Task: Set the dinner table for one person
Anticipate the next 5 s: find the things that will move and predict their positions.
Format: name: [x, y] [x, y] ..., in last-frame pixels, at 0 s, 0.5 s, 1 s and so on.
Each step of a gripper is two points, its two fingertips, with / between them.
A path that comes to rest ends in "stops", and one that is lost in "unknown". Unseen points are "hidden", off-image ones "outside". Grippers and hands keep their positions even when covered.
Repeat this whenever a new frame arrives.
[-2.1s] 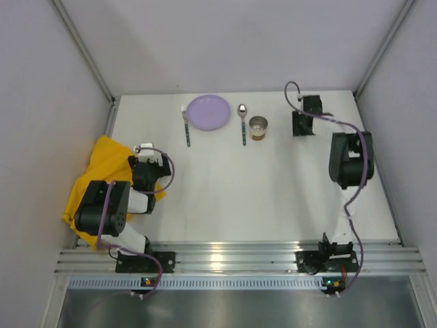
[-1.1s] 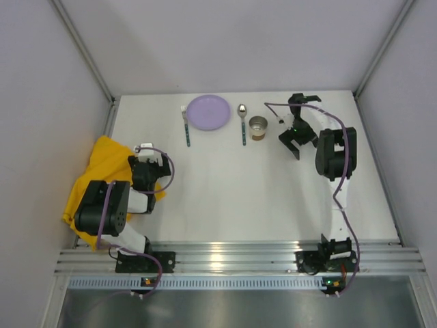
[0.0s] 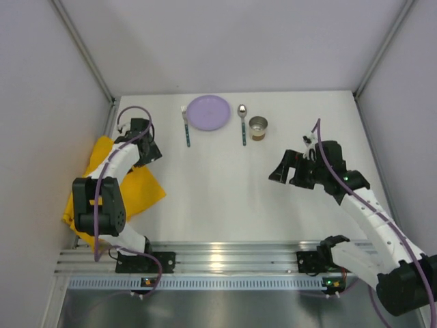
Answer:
yellow printed placemat: [109, 189] [110, 189] [128, 189] [178, 187] [195, 187] [200, 187] [219, 187] [236, 190] stops
robot's left gripper: [132, 170]/[153, 160] [145, 188]/[157, 182] [171, 181]/[171, 181] [223, 145]/[242, 133] [153, 139]/[173, 124] [139, 158]/[161, 145] [140, 159]/[161, 146] [150, 143]/[168, 131] [175, 124]/[188, 119] [181, 132]/[190, 130] [184, 126]/[184, 126]
robot's right gripper: [270, 176]/[289, 180] [261, 184]/[276, 187] [259, 184]/[272, 187] [259, 181]/[274, 183] [251, 188]/[269, 194] [244, 192]/[245, 192] [283, 172]/[296, 172] [278, 167]/[301, 166] [279, 160]/[303, 160] stops

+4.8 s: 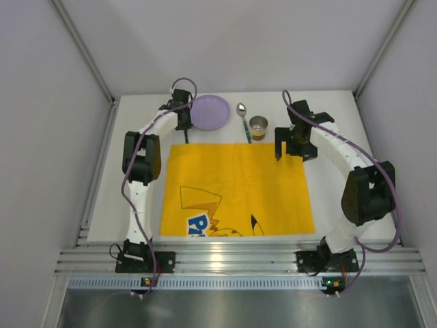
green-handled fork: [185, 125] [177, 110] [184, 157] [191, 188] stops
purple plate: [208, 112] [208, 112] [208, 112] [208, 112] [208, 112] [211, 110] [218, 108] [214, 98] [223, 143] [233, 192] [233, 193]
robot's left gripper: [183, 129]/[187, 128] [178, 113]/[179, 112] [183, 161]/[184, 161] [188, 190]/[191, 190] [178, 145]/[199, 139] [187, 123]/[199, 114] [198, 119]/[198, 119] [193, 108]/[193, 108] [197, 146]/[197, 146] [209, 186]/[209, 186] [200, 178]/[215, 175]
robot's right gripper: [279, 159]/[303, 160] [280, 161]/[305, 161] [283, 157]/[308, 158] [286, 169]/[312, 170] [285, 170]/[310, 171] [290, 168]/[316, 171] [293, 169]/[319, 172] [292, 170]/[318, 173] [290, 168]/[315, 170] [285, 155]/[310, 156] [268, 128]/[290, 131]

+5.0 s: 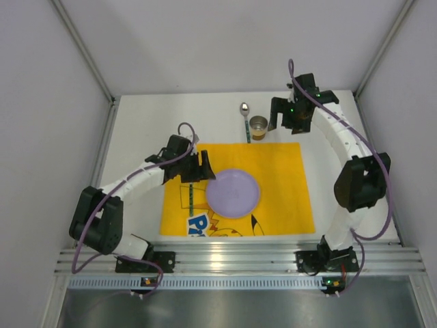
green-handled spoon: [246, 120] [246, 120] [246, 120] [246, 120] [246, 120] [246, 120] [246, 120] [245, 120] [246, 115] [248, 94] [260, 111]
metal cup: [258, 128] [258, 128] [265, 120] [274, 136] [283, 154] [285, 157] stops
robot's left gripper: [200, 180]/[215, 178] [196, 163]/[210, 161] [188, 153]/[203, 150] [198, 132]/[218, 130] [219, 113]/[239, 110] [237, 125]/[253, 124] [238, 130]/[250, 131] [241, 132]/[244, 132] [243, 127]/[243, 127] [243, 109]/[244, 109] [255, 133]/[255, 133]
robot's right gripper: [269, 130]/[292, 133] [258, 124]/[272, 128] [270, 124]/[271, 124] [293, 144]/[295, 145] [288, 160]/[297, 161] [289, 152]/[312, 156] [301, 153]/[327, 159] [303, 157]/[329, 163] [297, 153]/[322, 158] [272, 120]/[293, 126] [259, 112]/[273, 119]

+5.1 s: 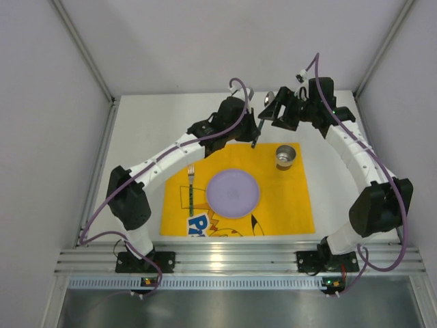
green-handled spoon: [264, 116] [278, 117] [277, 127] [278, 181] [272, 191] [266, 195] [266, 195] [266, 195] [266, 195] [266, 195] [271, 195]
robot's left gripper: [258, 132]/[258, 132] [273, 135]/[273, 135] [238, 136]/[263, 139] [177, 128]/[201, 123] [185, 133]/[208, 129] [185, 133]/[208, 129] [184, 136]/[207, 132] [181, 145]/[203, 141] [161, 166]/[183, 158] [162, 180]/[183, 172] [162, 179]/[182, 171]
robot's right gripper: [259, 116]/[271, 123] [266, 126]/[267, 126] [268, 137]/[269, 137] [273, 203]/[274, 203] [265, 199]/[267, 200] [267, 204]/[271, 205] [273, 198]/[273, 198] [262, 210]/[262, 210] [259, 213]/[259, 213] [261, 213]/[261, 213] [262, 214]/[268, 214]

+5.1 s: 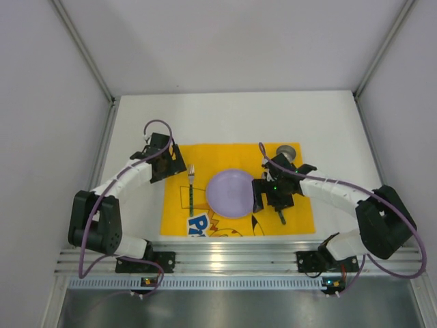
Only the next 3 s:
robot's left gripper: [161, 178]/[182, 170] [150, 158]/[172, 152] [139, 172]/[162, 168] [144, 162]/[166, 161] stops
robot's right gripper: [254, 211]/[274, 209] [250, 164]/[273, 160] [293, 162]/[320, 160] [298, 175]/[324, 177] [293, 172]/[319, 174] [306, 178]/[331, 179] [303, 156]/[326, 155]

